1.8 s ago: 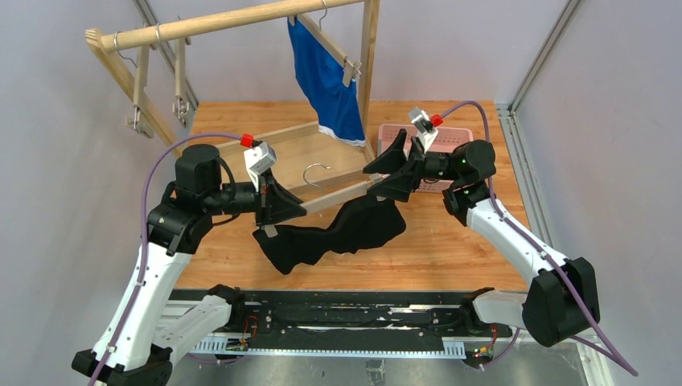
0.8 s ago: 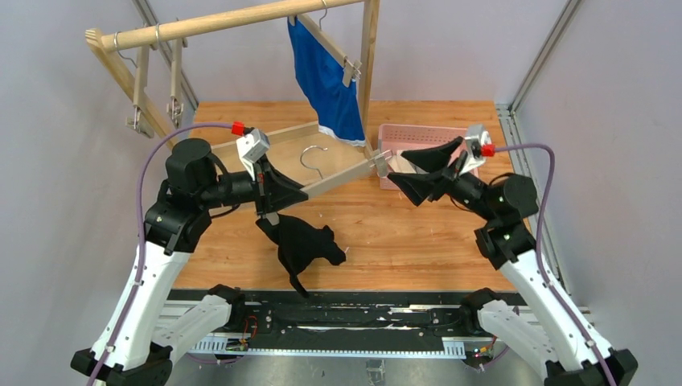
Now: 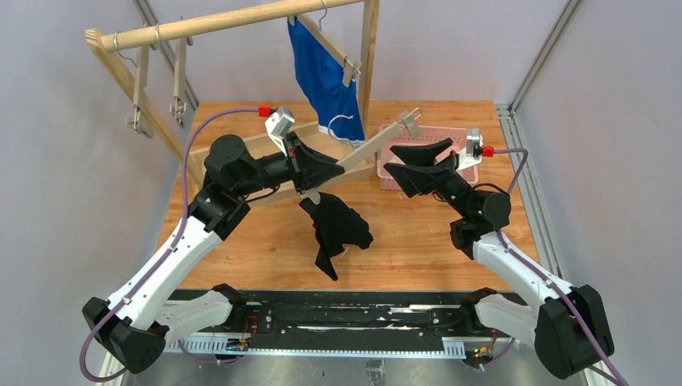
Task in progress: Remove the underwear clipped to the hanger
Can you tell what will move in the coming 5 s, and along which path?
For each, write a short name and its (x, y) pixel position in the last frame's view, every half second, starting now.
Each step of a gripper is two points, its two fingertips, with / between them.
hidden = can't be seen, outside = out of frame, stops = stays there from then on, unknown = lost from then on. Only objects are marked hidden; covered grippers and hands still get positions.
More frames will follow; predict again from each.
black underwear: (336, 227) (339, 226) (345, 226) (348, 223) (351, 221) (356, 223) (354, 230) (351, 245) stops
wooden clip hanger: (359, 152) (364, 151) (368, 149) (371, 146) (375, 145) (382, 146) (382, 147) (383, 148) (384, 149) (383, 150) (378, 150)
robot's left gripper: (343, 167)/(344, 167) (350, 166)/(350, 166) (352, 164)/(352, 165) (353, 161)/(353, 161) (346, 162)/(352, 173) (333, 169)/(341, 181) (338, 180)/(339, 181) (338, 166)/(345, 179) (346, 168)/(350, 177) (351, 170)/(353, 176) (353, 177)/(354, 178)
robot's right gripper: (386, 162)/(391, 146) (379, 157)/(382, 140) (370, 145)/(372, 131) (371, 135)/(371, 133) (372, 138)/(372, 136) (379, 141)/(379, 138) (379, 141)/(379, 139) (381, 143)/(381, 140) (381, 144)/(381, 141) (380, 145)/(380, 143) (378, 149)/(377, 140)

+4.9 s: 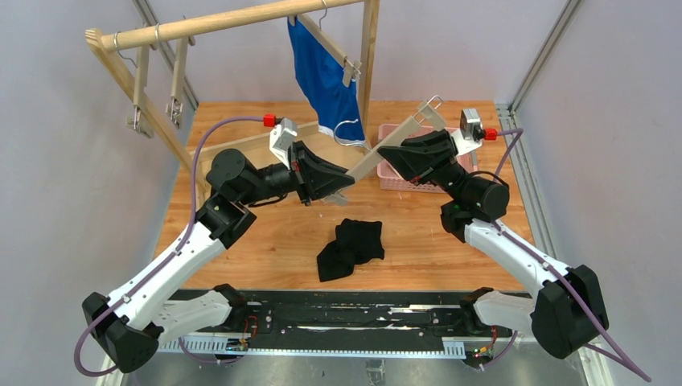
black underwear: (351, 248) (351, 248) (351, 248) (351, 248) (351, 249) (407, 172) (430, 138) (430, 150) (430, 156) stops
wooden clip hanger: (382, 150) (357, 151) (283, 173) (255, 155) (261, 131) (250, 112) (242, 101) (241, 97) (238, 92) (235, 78) (223, 63)
robot's left gripper: (354, 177)/(354, 178) (330, 182)/(330, 182) (267, 206)/(267, 206) (251, 182)/(252, 182) (258, 156)/(258, 156) (246, 136)/(247, 136) (239, 128)/(240, 128) (237, 126)/(238, 126) (234, 120)/(235, 120) (233, 104)/(234, 104) (217, 84)/(218, 84)
robot's right gripper: (379, 146)/(379, 142) (363, 168)/(366, 151) (354, 228)/(369, 211) (351, 257)/(365, 242) (360, 248)/(361, 247) (424, 146)/(425, 146) (447, 113)/(448, 113) (439, 143)/(440, 143) (426, 157)/(449, 154) (435, 152)/(461, 150) (432, 157)/(457, 155)

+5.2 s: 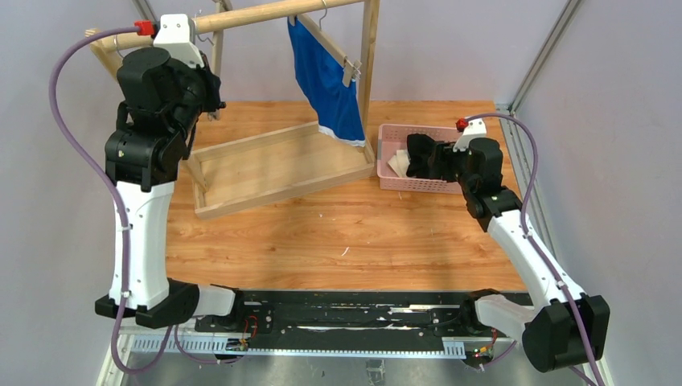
wooden clip hanger: (216, 59) (221, 51) (216, 63) (222, 70) (226, 69) stops
robot's left gripper: (215, 79)/(216, 79) (219, 73)/(221, 73) (194, 76)/(221, 73) (168, 91)/(205, 87) (226, 78)/(257, 80) (262, 57)/(294, 60) (281, 48)/(310, 49) (283, 41)/(312, 42) (305, 43)/(320, 46) (309, 44)/(311, 44) (315, 44)/(316, 44)
robot's right gripper: (431, 159)/(456, 157) (425, 168)/(448, 165) (417, 170)/(438, 166) (408, 142)/(421, 138) (377, 115)/(384, 112) (346, 126)/(351, 122) (338, 132)/(343, 128) (335, 136)/(340, 132) (334, 144)/(339, 139) (338, 149)/(343, 144) (344, 151)/(351, 146)

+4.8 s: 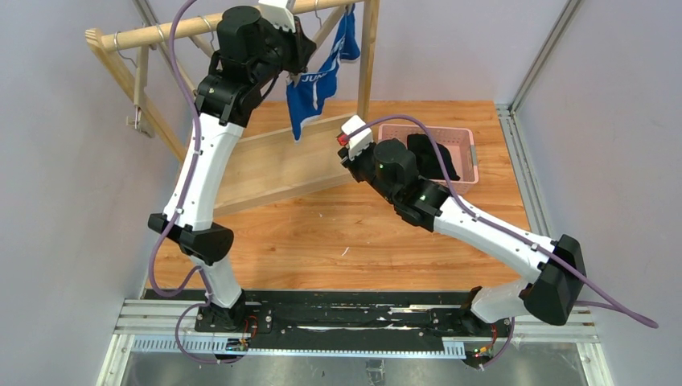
blue underwear with white trim: (322, 79) (325, 78) (318, 81) (303, 112) (286, 154) (303, 219) (323, 228) (328, 232) (327, 228) (296, 254) (302, 254)
wooden clip hanger: (230, 67) (230, 67) (228, 67) (225, 68) (221, 68) stops
wooden clip hanger: (319, 36) (321, 35) (309, 39) (298, 71) (283, 112) (302, 184) (324, 198) (328, 198) (329, 194) (329, 197) (326, 185)
robot's left gripper: (313, 44)/(314, 44) (315, 40)/(315, 40) (302, 45)/(303, 45) (286, 68)/(286, 68) (274, 124)/(275, 124) (288, 191)/(288, 191) (305, 204)/(306, 204) (309, 203)/(309, 204) (310, 201)/(310, 201) (310, 202)/(310, 202) (308, 189)/(308, 190)
robot's right gripper: (342, 151)/(348, 146) (351, 153)/(357, 148) (354, 154)/(360, 149) (354, 154)/(361, 149) (361, 156)/(377, 145) (395, 169)/(414, 143) (388, 196)/(389, 165) (375, 199)/(373, 174) (375, 195)/(374, 174) (375, 187)/(375, 177) (381, 186)/(392, 158)

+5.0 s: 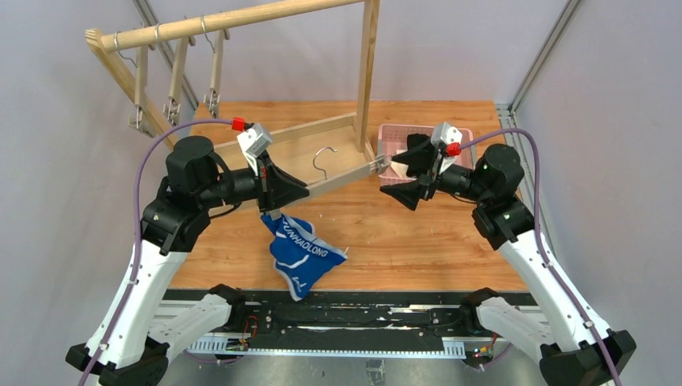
blue underwear with white trim: (302, 254) (307, 239) (316, 226) (316, 221) (330, 224) (333, 217) (333, 220) (333, 224) (337, 234) stops
wooden clip hanger: (326, 184) (324, 161) (326, 141) (335, 132) (344, 130) (350, 127) (354, 127) (357, 127) stops
robot's left gripper: (308, 190)/(309, 190) (298, 166)/(298, 166) (309, 152)/(309, 152) (316, 146)/(317, 146) (326, 144)/(326, 144) (330, 144)/(330, 145) (318, 149)/(324, 154) (317, 165)/(325, 173) (317, 173)/(318, 174) (311, 161)/(320, 174) (319, 155)/(327, 166)
robot's right gripper: (381, 186)/(391, 158) (377, 168)/(388, 158) (361, 139)/(362, 128) (347, 129)/(346, 117) (344, 125)/(343, 113) (344, 121)/(343, 119) (346, 123)/(345, 121) stops

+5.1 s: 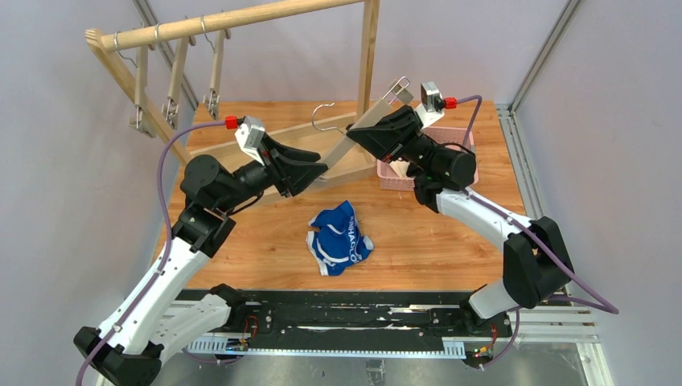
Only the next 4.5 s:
blue underwear with white trim: (339, 239) (339, 239) (339, 239) (339, 239) (339, 239) (338, 238) (337, 236) (347, 225) (394, 199) (432, 174)
wooden clip hanger: (358, 131) (353, 132) (348, 130) (337, 127) (288, 125) (283, 118) (291, 89) (287, 68) (280, 61) (275, 57)
robot's left gripper: (320, 155)/(327, 164) (325, 161)/(327, 163) (327, 164)/(327, 164) (316, 159)/(317, 159) (270, 158)/(270, 158) (273, 137)/(273, 137) (288, 111)/(288, 111) (280, 91)/(280, 91) (273, 85)/(274, 85) (269, 80)/(270, 80)
robot's right gripper: (348, 129)/(347, 126) (345, 131)/(344, 129) (345, 131)/(344, 128) (343, 151)/(338, 132) (332, 216)/(345, 196) (341, 266)/(356, 246) (339, 266)/(343, 261) (359, 236)/(360, 235) (422, 172)/(424, 171) (457, 146)/(459, 146)

